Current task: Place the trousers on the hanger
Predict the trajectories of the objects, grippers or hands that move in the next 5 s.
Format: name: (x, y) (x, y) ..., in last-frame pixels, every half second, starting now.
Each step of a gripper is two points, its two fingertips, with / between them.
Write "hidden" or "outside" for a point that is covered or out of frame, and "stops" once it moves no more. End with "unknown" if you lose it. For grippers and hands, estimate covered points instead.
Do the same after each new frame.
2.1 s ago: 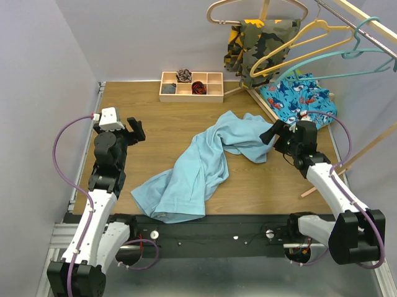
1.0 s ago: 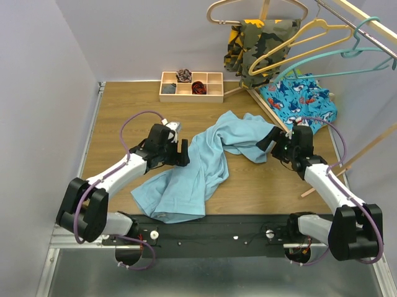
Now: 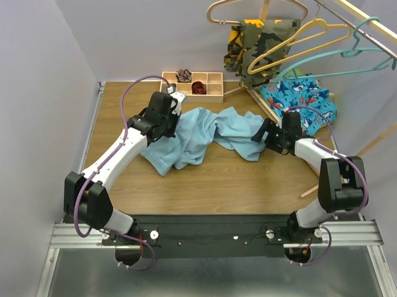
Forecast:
light blue trousers: (200, 135) (192, 118) (188, 134) (185, 139) (185, 139) (185, 139) (185, 139) (185, 139) (181, 129) (174, 128) (174, 131)
robot's left gripper: (174, 130)/(174, 130) (141, 106)/(141, 106) (107, 120)/(126, 122) (130, 125)/(148, 126) (145, 126)/(161, 127) (146, 138)/(159, 131) (142, 142)/(154, 133) (144, 138)/(145, 137) (123, 103)/(123, 103) (111, 135)/(111, 135) (113, 136)/(113, 136)
robot's right gripper: (253, 139)/(266, 145) (267, 117)/(267, 117) (273, 145)/(286, 153) (273, 139)/(288, 149) (270, 145)/(284, 156) (269, 145)/(283, 156) (268, 144)/(282, 155) (272, 149)/(276, 152) (287, 109)/(287, 109) (286, 142)/(300, 156) (273, 146)/(286, 159)

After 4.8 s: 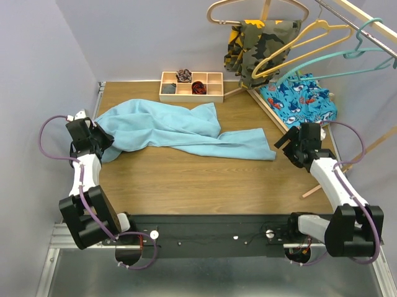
yellow hanger: (303, 48) (304, 48) (303, 47) (307, 51) (300, 45) (300, 45) (304, 48) (307, 53) (310, 56) (303, 50) (303, 50)
teal hanger: (342, 61) (343, 64) (340, 59) (343, 64) (343, 64) (342, 62) (341, 59) (343, 69) (341, 64) (345, 74) (345, 74)
robot's left gripper: (113, 136)/(113, 136) (113, 136)/(113, 136) (113, 138)/(113, 138) (114, 139)/(114, 139) (114, 138)/(114, 138) (114, 127)/(114, 127) (123, 142)/(123, 142) (111, 147)/(122, 139) (117, 139)/(130, 132) (150, 125)/(164, 121) (168, 130)/(181, 127)
robot's right gripper: (277, 145)/(290, 157) (271, 148)/(283, 161) (270, 150)/(282, 162) (272, 152)/(276, 157) (276, 141)/(276, 141) (295, 115)/(295, 115) (301, 131)/(301, 131) (300, 140)/(311, 151) (286, 137)/(298, 147) (265, 140)/(277, 147) (254, 139)/(266, 145)

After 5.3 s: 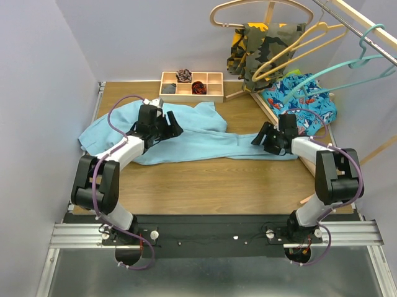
light blue trousers: (179, 135) (179, 136) (179, 137) (180, 138) (180, 138) (180, 138) (180, 138) (180, 138) (180, 139) (182, 142) (183, 146)
yellow hanger: (302, 50) (306, 53) (303, 50) (306, 53) (308, 55) (309, 55) (308, 55) stops
robot's left gripper: (170, 133)/(183, 130) (172, 133)/(184, 130) (173, 141)/(185, 138) (173, 141)/(185, 138) (172, 140)/(183, 137) (165, 129)/(178, 127) (154, 164)/(167, 159) (153, 163)/(166, 159) (159, 158)/(159, 158) (156, 158)/(156, 158) (153, 168)/(153, 168)
robot's right gripper: (252, 143)/(263, 149) (253, 150)/(264, 157) (253, 157)/(264, 163) (252, 164)/(263, 172) (254, 174)/(266, 182) (263, 162)/(276, 172) (270, 168)/(283, 181) (272, 176)/(284, 190) (274, 175)/(286, 189) (276, 177)/(288, 191) (277, 175)/(289, 188)

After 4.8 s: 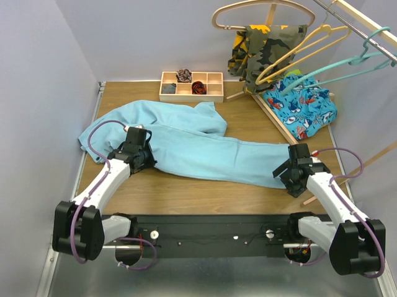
light blue trousers: (182, 145) (183, 149) (184, 150) (184, 150) (184, 148) (182, 148) (185, 146) (193, 145) (197, 147) stops
robot's left gripper: (154, 163)/(154, 163) (148, 176)/(160, 171) (154, 151)/(167, 147) (163, 142)/(176, 140) (164, 143)/(176, 142) (163, 149)/(176, 148) (162, 153)/(174, 152) (161, 146)/(175, 145) (128, 141)/(143, 136) (106, 158)/(119, 148) (113, 172)/(122, 158)
robot's right gripper: (277, 177)/(289, 191) (278, 167)/(290, 180) (282, 163)/(296, 177) (282, 163)/(296, 177) (281, 161)/(291, 170) (282, 162)/(282, 162) (292, 146)/(292, 146) (321, 146)/(321, 146) (324, 146)/(327, 148) (293, 133)/(308, 142) (253, 141)/(267, 147)

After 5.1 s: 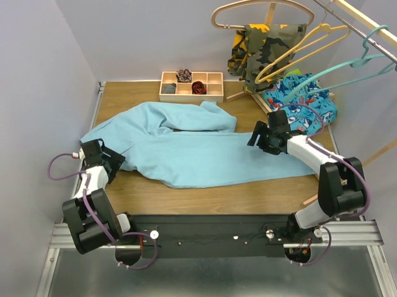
light blue trousers: (197, 147) (197, 146) (197, 140) (197, 140) (197, 140) (197, 140) (197, 140) (197, 140) (197, 140) (197, 140) (190, 143)
robot's left gripper: (115, 173)/(123, 160) (113, 157)/(113, 157) (96, 133)/(96, 133) (106, 126)/(113, 124) (96, 121)/(111, 115) (95, 162)/(104, 153) (104, 161)/(110, 154) (105, 158)/(111, 152) (113, 151)/(113, 151) (111, 150)/(111, 150) (95, 149)/(95, 149)
robot's right gripper: (249, 144)/(263, 150) (244, 147)/(257, 153) (239, 140)/(251, 147) stops

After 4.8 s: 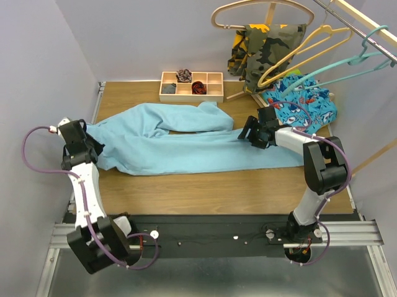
light blue trousers: (192, 142) (187, 146) (185, 151) (185, 153) (185, 152) (185, 151) (186, 153) stops
robot's left gripper: (98, 147)/(98, 147) (82, 155)/(82, 155) (68, 157)/(78, 146) (107, 136)/(121, 128) (124, 144)/(139, 135) (120, 141)/(135, 133) (119, 135)/(133, 128) (115, 135)/(131, 129) (122, 114)/(138, 109) (125, 118)/(141, 112) (128, 121)/(143, 115)
robot's right gripper: (240, 139)/(253, 145) (242, 138)/(255, 144) (246, 143)/(260, 148) (245, 149)/(260, 153) (233, 131)/(247, 134) (223, 121)/(236, 122) (234, 133)/(234, 133) (239, 138)/(253, 141) (237, 123)/(251, 127) (235, 116)/(247, 120) (237, 113)/(248, 116)

